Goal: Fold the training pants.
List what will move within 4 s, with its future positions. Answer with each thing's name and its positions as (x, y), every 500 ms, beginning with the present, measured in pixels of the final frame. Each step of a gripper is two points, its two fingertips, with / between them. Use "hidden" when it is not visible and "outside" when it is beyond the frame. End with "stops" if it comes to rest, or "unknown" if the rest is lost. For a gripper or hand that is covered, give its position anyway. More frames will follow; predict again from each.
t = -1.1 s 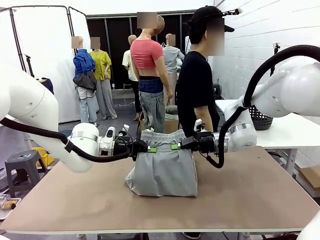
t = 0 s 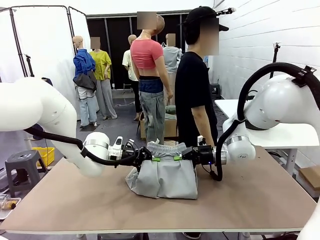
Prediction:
robot's left gripper: (160, 161)/(159, 162) (160, 157)/(160, 159) (160, 159)/(160, 160) (161, 157)/(160, 158) (161, 159)/(160, 160) (154, 159)/(152, 164) (146, 152)/(141, 162) (136, 142)/(129, 155) (136, 143)/(129, 156)
robot's right gripper: (174, 160)/(173, 159) (174, 156)/(174, 155) (174, 156)/(174, 155) (174, 155)/(174, 154) (174, 156)/(174, 155) (183, 156)/(181, 151) (194, 155)/(191, 144) (197, 151)/(193, 139) (198, 152)/(193, 140)

